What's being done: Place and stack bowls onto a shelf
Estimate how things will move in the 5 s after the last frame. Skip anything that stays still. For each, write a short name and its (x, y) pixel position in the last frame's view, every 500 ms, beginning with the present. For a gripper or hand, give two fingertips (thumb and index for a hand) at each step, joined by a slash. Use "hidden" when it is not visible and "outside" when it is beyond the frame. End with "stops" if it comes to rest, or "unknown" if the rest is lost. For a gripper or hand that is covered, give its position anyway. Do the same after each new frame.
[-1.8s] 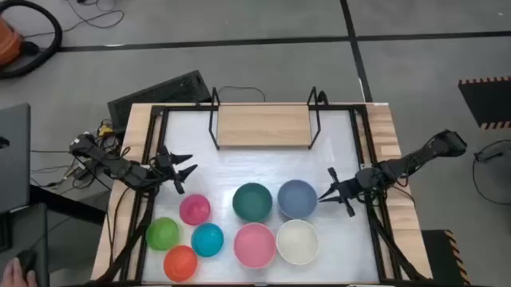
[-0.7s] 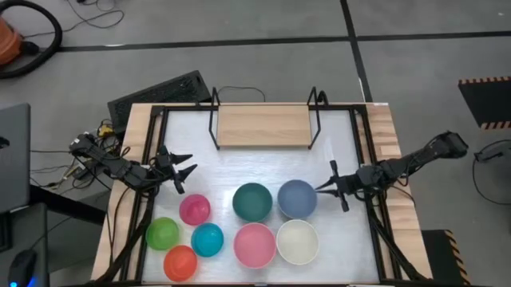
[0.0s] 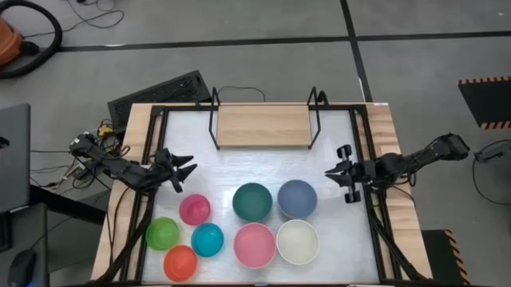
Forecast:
large blue bowl: (297, 199) (297, 199) (297, 199) (297, 199) (297, 199) (295, 199) (294, 199) (290, 181) (284, 151) (278, 120) (280, 115)
robot's left gripper: (193, 157)/(196, 164) (190, 153)/(191, 159) (178, 140)/(176, 146) (166, 128)/(166, 135) (162, 125)/(163, 132) (162, 125)/(163, 132) (162, 124)/(164, 130) (162, 124)/(165, 131) (160, 121)/(164, 127) stops
robot's right gripper: (326, 175)/(326, 172) (334, 162)/(334, 160) (334, 135)/(335, 133) (316, 126)/(317, 124) (319, 175)/(326, 171) (308, 189)/(318, 183) (308, 190)/(311, 188) (305, 170)/(305, 170) (294, 102)/(294, 102) (285, 107)/(286, 107) (296, 112)/(296, 112)

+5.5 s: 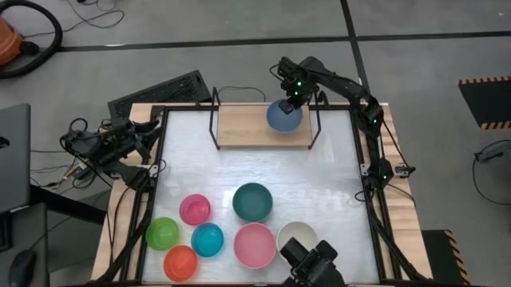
large blue bowl: (284, 116) (292, 115) (295, 114) (295, 120) stops
hand on the right: outside (331, 281)/(339, 268) (331, 274)/(340, 260) (327, 272)/(335, 257) (329, 270)/(339, 256) (318, 280)/(327, 268) outside outside outside outside outside
robot's left gripper: (159, 121)/(164, 127) (159, 120)/(163, 126) (157, 118)/(162, 124) (157, 118)/(162, 124) (157, 119)/(162, 124) (173, 139)/(176, 148) (173, 168)/(177, 176) (184, 184)/(188, 191) (188, 191)/(191, 199) (191, 188)/(195, 196) (193, 194)/(196, 202)
robot's right gripper: (295, 110)/(295, 110) (295, 101)/(295, 101) (295, 103)/(295, 103) (298, 112)/(298, 112) (295, 104)/(296, 98) (282, 89)/(285, 80) (270, 104)/(273, 93) (267, 115)/(269, 104) stops

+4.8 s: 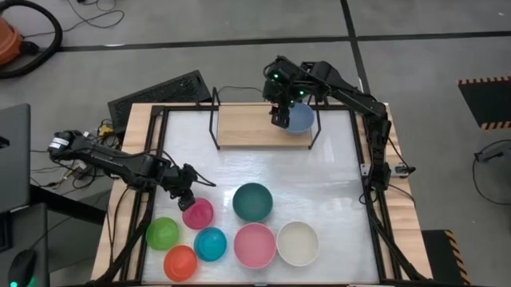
small magenta bowl: (198, 214) (198, 212) (200, 201) (209, 184) (218, 169) (225, 163) (232, 161) (236, 158) (240, 153) (238, 136) (231, 121)
robot's left gripper: (191, 192)/(195, 199) (195, 197)/(197, 203) (198, 190)/(198, 191) (202, 174)/(202, 174) (211, 160)/(211, 160) (218, 154)/(218, 154) (224, 153)/(224, 153) (227, 151)/(227, 151) (227, 148)/(228, 151) (211, 139)/(214, 147) (200, 134)/(202, 142)
robot's right gripper: (269, 114)/(271, 104) (270, 114)/(272, 104) (272, 116)/(277, 107) (258, 128)/(263, 120) (237, 155)/(241, 146) (236, 156)/(240, 147) (240, 150)/(244, 142) (245, 145)/(245, 145) (246, 141)/(246, 141) (241, 127)/(241, 126) (237, 118)/(237, 118)

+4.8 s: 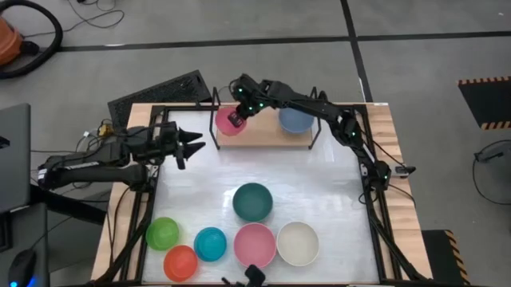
small magenta bowl: (231, 121) (231, 121) (231, 121) (229, 121) (231, 121) (236, 118) (241, 113) (245, 107) (238, 118) (235, 123) (235, 125)
robot's right gripper: (236, 114)/(237, 114) (237, 118)/(238, 118) (239, 117)/(239, 117) (237, 116)/(238, 116) (237, 116)/(237, 116) (256, 103)/(256, 103) (256, 93)/(256, 93) (251, 98)/(251, 98) (243, 112)/(244, 111) (241, 115)/(241, 115) (240, 117)/(240, 117)

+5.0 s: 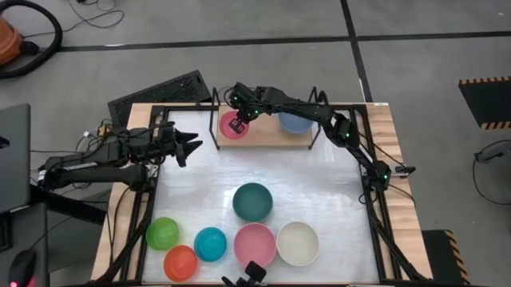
robot's left gripper: (198, 135)/(202, 141) (198, 135)/(202, 141) (198, 135)/(202, 141) (198, 135)/(202, 141) (198, 135)/(202, 141) (198, 137)/(202, 142) (199, 138)/(202, 144) (198, 136)/(202, 142) (196, 153)/(199, 160) stops
robot's right gripper: (240, 117)/(240, 117) (240, 118)/(240, 117) (238, 120)/(239, 119) (238, 118)/(241, 114) (241, 100)/(247, 96) (245, 141)/(245, 141) (239, 144)/(239, 144) (237, 137)/(237, 137) (250, 149)/(251, 148) (262, 185)/(264, 175) (267, 177)/(270, 167)

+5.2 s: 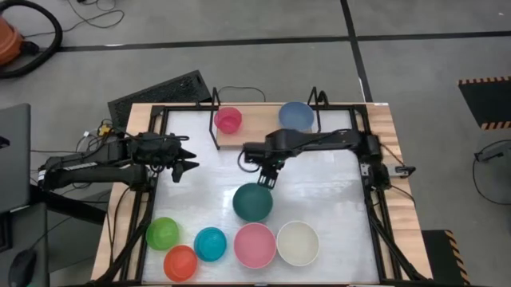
large dark green bowl: (252, 203) (252, 203) (252, 202) (252, 200) (249, 182) (272, 139) (290, 107) (296, 111) (297, 115) stops
robot's left gripper: (196, 156)/(199, 164) (196, 151)/(199, 159) (194, 145)/(199, 152) (194, 146)/(198, 153) (193, 143)/(198, 150) (191, 138)/(196, 145) (191, 138)/(197, 144) (190, 139)/(196, 146) (190, 139)/(196, 146) (192, 144)/(197, 150) (191, 143)/(197, 150)
robot's right gripper: (269, 173)/(273, 163) (258, 180)/(263, 171) (252, 183)/(257, 173) (257, 189)/(261, 179) (254, 168)/(254, 168) (284, 103)/(284, 103) (294, 95)/(294, 94) (300, 96)/(300, 96) (299, 103)/(299, 102) (292, 91)/(296, 83) (301, 100)/(301, 100)

